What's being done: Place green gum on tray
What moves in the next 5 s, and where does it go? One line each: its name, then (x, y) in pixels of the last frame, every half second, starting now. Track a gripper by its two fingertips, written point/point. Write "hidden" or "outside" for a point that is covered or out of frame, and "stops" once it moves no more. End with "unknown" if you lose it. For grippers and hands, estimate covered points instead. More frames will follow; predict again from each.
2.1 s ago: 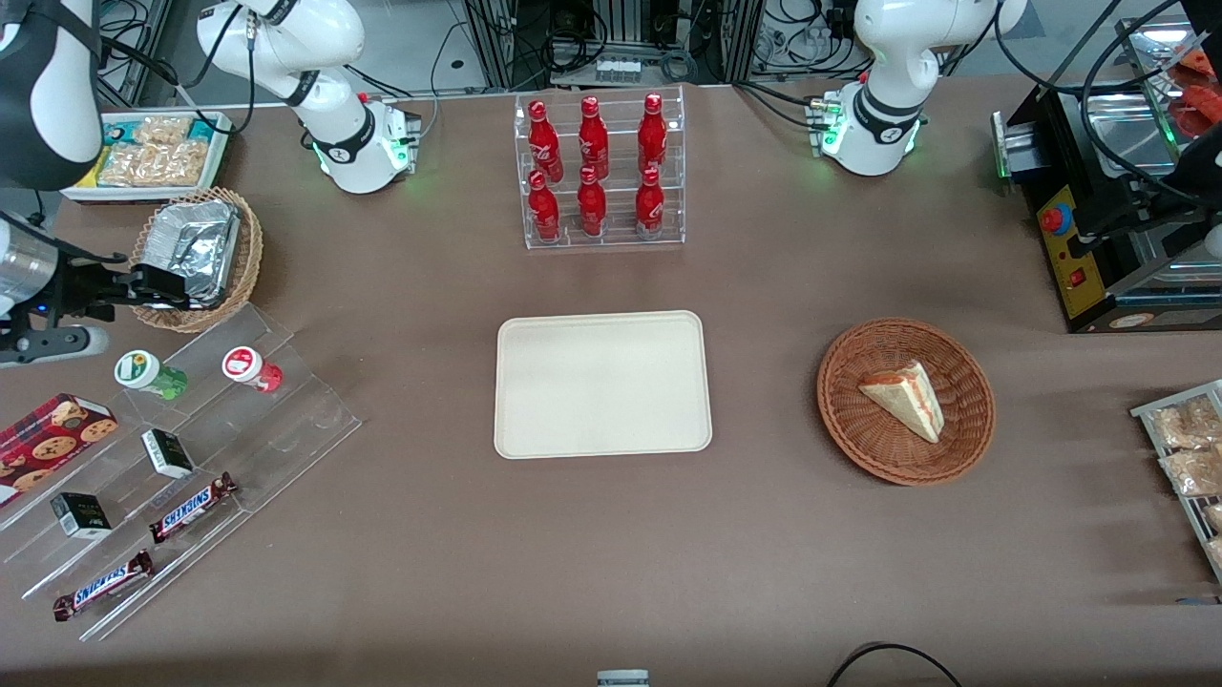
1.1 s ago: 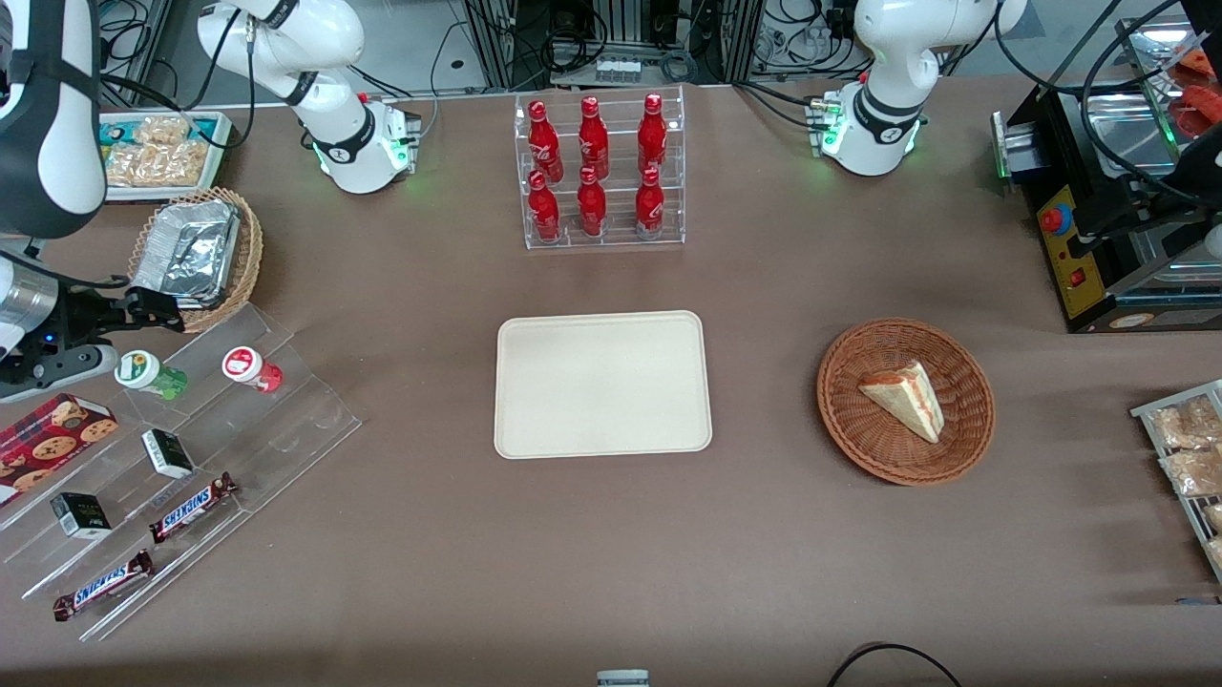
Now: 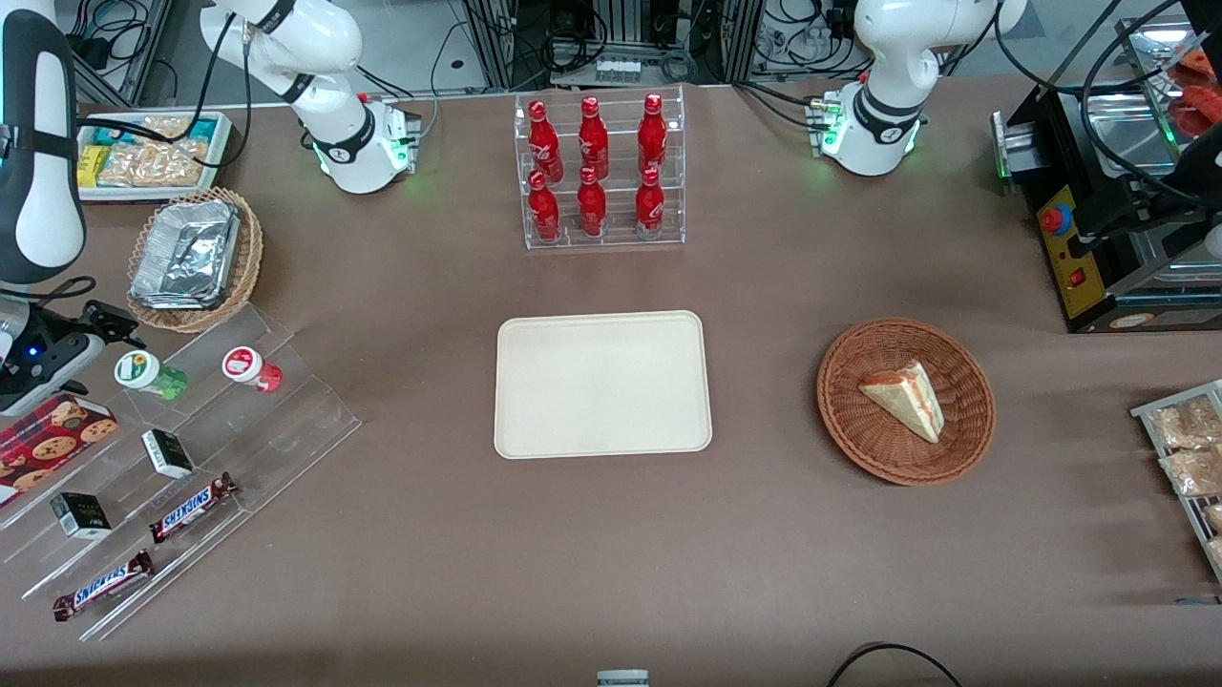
green gum bottle with white lid: (151, 374) (151, 374) (151, 374) (161, 376) (181, 380) (207, 383) (324, 374) (391, 368) hidden hidden hidden
gripper: (87, 388)/(140, 347) (101, 391)/(152, 351) (116, 391)/(165, 353) (130, 385)/(161, 361) (122, 387)/(155, 362) (176, 393)/(210, 369) (302, 378)/(338, 362) (436, 369)/(471, 362) (535, 378)/(568, 377) (583, 379)/(615, 381) (586, 378)/(617, 380)

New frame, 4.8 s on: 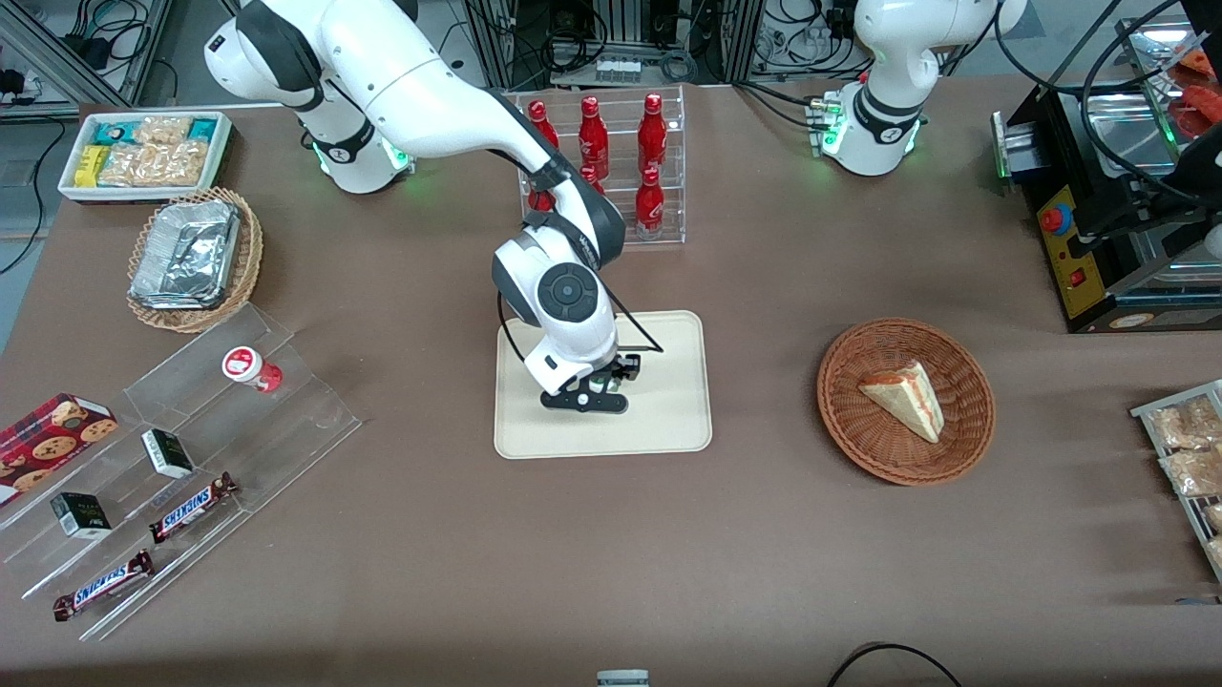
gripper: (586, 378)/(618, 380) (584, 379)/(616, 381) (579, 373)/(628, 375) (579, 376)/(629, 378) (577, 376)/(627, 377) (556, 358)/(610, 355) (481, 345)/(540, 337) (390, 363)/(451, 347) (267, 387)/(326, 368) (187, 388)/(249, 371) (131, 370)/(199, 356)

